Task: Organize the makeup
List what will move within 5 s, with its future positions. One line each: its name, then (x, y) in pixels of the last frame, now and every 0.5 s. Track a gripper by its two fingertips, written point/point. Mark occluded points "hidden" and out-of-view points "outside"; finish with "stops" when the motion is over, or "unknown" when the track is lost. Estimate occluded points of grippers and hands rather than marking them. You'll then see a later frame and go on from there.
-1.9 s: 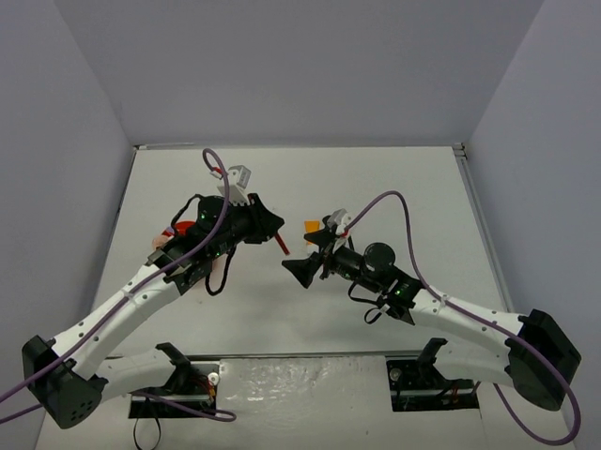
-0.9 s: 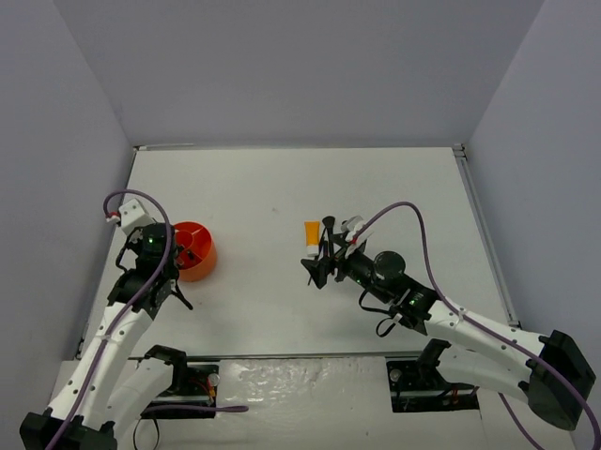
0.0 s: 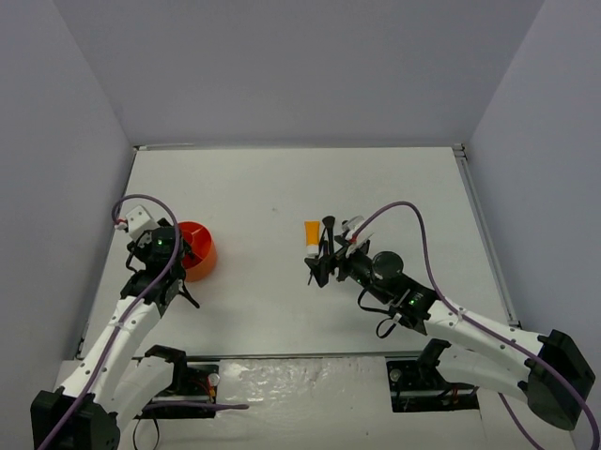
coral lip gloss with black cap: hidden hidden hidden hidden hidden hidden (320, 233) (292, 233) (290, 237) (285, 240) (190, 239)
robot's left gripper: (157, 248)/(171, 237) (130, 220)/(168, 200) (155, 236)/(194, 229) (158, 236)/(197, 230) (165, 235)/(203, 230) (170, 235)/(207, 230) (207, 227)/(237, 222) (260, 225)/(288, 226) (287, 225)/(293, 225) (280, 221)/(284, 222) (175, 226)/(180, 224)
robot's right gripper: (306, 258)/(334, 236) (316, 248)/(331, 243) (321, 261)/(328, 259) (323, 262)/(327, 262) (324, 260)/(330, 259) (327, 260)/(331, 260) (321, 247)/(325, 246) (297, 248)/(300, 245) (293, 250)/(295, 247) (286, 259)/(309, 234) (304, 248)/(333, 227)

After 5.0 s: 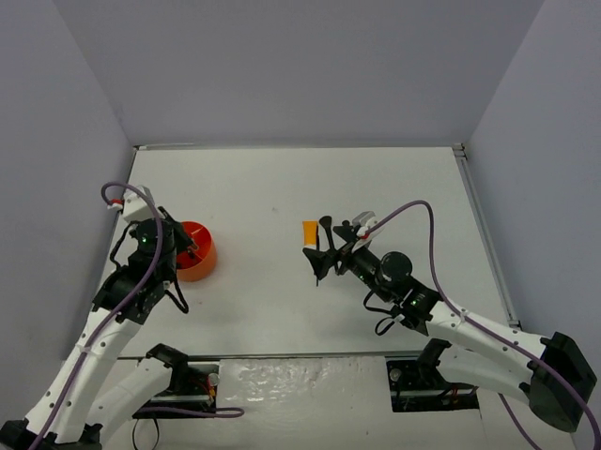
coral lip gloss with black cap: (190, 239) (181, 252) hidden hidden hidden hidden (179, 260) stops
robot's left gripper: (175, 226)/(180, 224) (162, 245)/(166, 243) (166, 242)/(170, 239) (171, 249)/(175, 247) (171, 250)/(176, 246) (162, 256)/(176, 244) (152, 234)/(181, 215) (197, 220)/(229, 212) (168, 225)/(208, 220) (161, 239)/(201, 234) (160, 238)/(200, 233)
robot's right gripper: (304, 248)/(333, 227) (313, 248)/(342, 229) (313, 247)/(343, 229) (312, 249)/(341, 230) (312, 249)/(341, 231) (312, 250)/(341, 232) (314, 250)/(342, 233) (310, 242)/(339, 229) (296, 243)/(325, 236) (297, 249)/(321, 244) (296, 248)/(320, 243)

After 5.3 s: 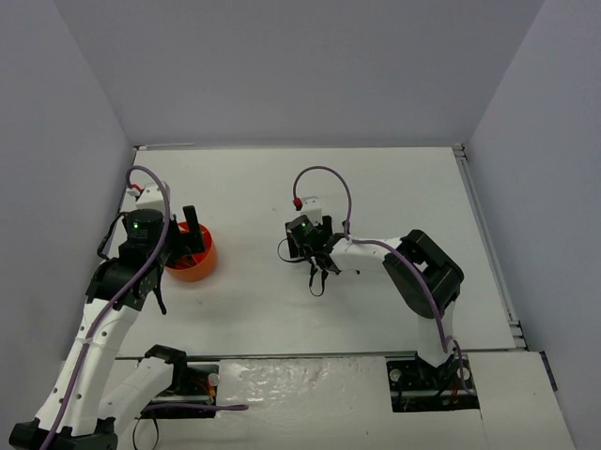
orange tube with white cap: hidden hidden hidden hidden hidden hidden (281, 249) (275, 247) (263, 241) (252, 236) (244, 239)
robot's left gripper: (161, 238)/(200, 233) (162, 239)/(201, 234) (162, 239)/(200, 233) (162, 238)/(200, 232) (163, 238)/(202, 233) (164, 238)/(202, 233) (171, 238)/(208, 233) (211, 237)/(240, 233) (234, 225)/(255, 221) (250, 226)/(253, 225) (241, 229)/(245, 228)
robot's right gripper: (298, 245)/(320, 241) (301, 243)/(315, 240) (300, 246)/(312, 243) (297, 247)/(307, 244) (291, 251)/(301, 247) (281, 264)/(296, 254) (284, 262)/(294, 257) (268, 252)/(276, 243) (257, 254)/(263, 243) (257, 254)/(262, 243) (255, 259)/(271, 232)

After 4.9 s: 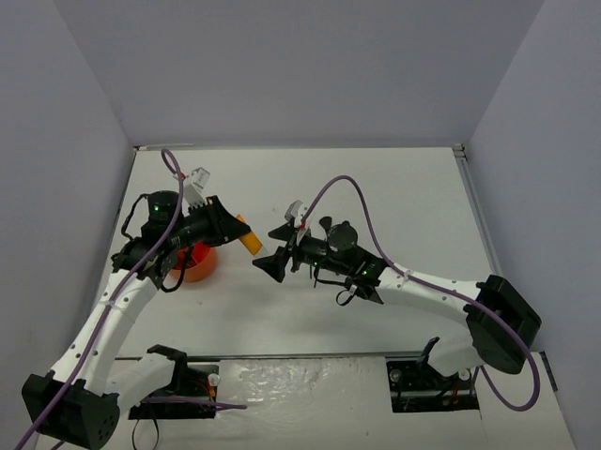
orange tube with white cap: (250, 238) (219, 231) (205, 229) (204, 236) stops
thin black makeup brush: (319, 262) (319, 262) (319, 262) (319, 262) (319, 262) (319, 262) (319, 262) (320, 262) (322, 261) (317, 253) (297, 237)
robot's left gripper: (246, 227)/(249, 227) (210, 216)/(214, 216) (198, 211)/(202, 210) (198, 222)/(202, 222) (198, 230)/(206, 228) (177, 214)/(209, 207) (162, 220)/(202, 215) (161, 231)/(201, 227) (162, 232)/(202, 228) (183, 232)/(220, 229) (243, 217)/(269, 213)
robot's right gripper: (253, 260)/(267, 235) (285, 247)/(308, 222) (308, 244)/(334, 223) (311, 244)/(339, 224) (324, 242)/(353, 229) (346, 239)/(372, 236) (327, 245)/(341, 243) (319, 258)/(326, 257) (320, 255)/(322, 255) (318, 250)/(320, 249) (290, 233)/(292, 231)

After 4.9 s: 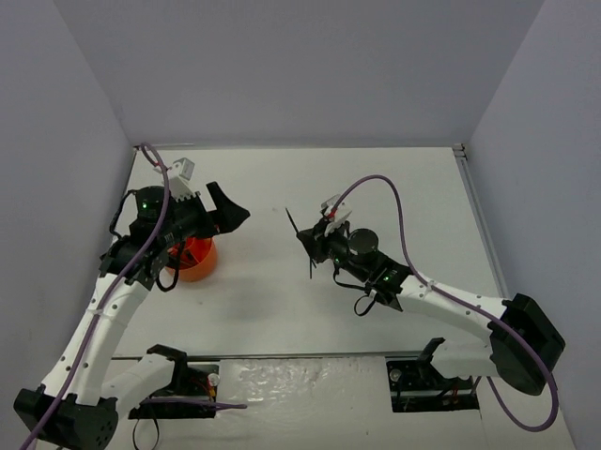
thin black makeup brush: (300, 237) (286, 238) (285, 238) (273, 234) (191, 212) (169, 209) (175, 228) (181, 239) stops
robot's left gripper: (221, 218)/(249, 213) (263, 219)/(286, 216) (281, 219)/(286, 219) (277, 219)/(279, 219) (194, 199)/(196, 199) (156, 198)/(159, 197) (163, 203)/(166, 202) (154, 214)/(174, 206) (123, 217)/(162, 201) (133, 236)/(173, 225) (156, 236)/(193, 227)
robot's right gripper: (298, 233)/(300, 232) (282, 234)/(284, 232) (281, 233)/(282, 232) (274, 241)/(291, 223) (287, 240)/(315, 220) (294, 245)/(324, 226) (296, 246)/(326, 229) (297, 250)/(328, 238) (296, 256)/(325, 249) (305, 257)/(316, 255) (308, 255)/(310, 255)

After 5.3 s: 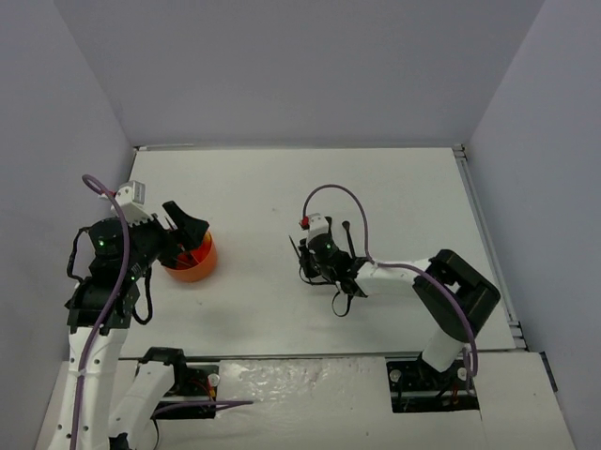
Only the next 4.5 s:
slim black eyeliner brush: (300, 260) (288, 255) (275, 249) (258, 242) (212, 224) (174, 221) (180, 237) stops
robot's left gripper: (174, 231)/(206, 221) (226, 227)/(254, 222) (254, 228)/(268, 227) (264, 226)/(266, 226) (206, 205)/(209, 205) (156, 199)/(159, 198) (163, 207)/(171, 203) (140, 213)/(177, 198) (141, 230)/(180, 220) (152, 234)/(190, 226)
robot's right gripper: (300, 261)/(302, 260) (268, 247)/(270, 245) (265, 244)/(267, 242) (262, 252)/(277, 235) (285, 243)/(315, 222) (314, 239)/(346, 224) (320, 238)/(353, 225) (340, 237)/(374, 232) (347, 248)/(374, 246) (348, 253)/(361, 252)

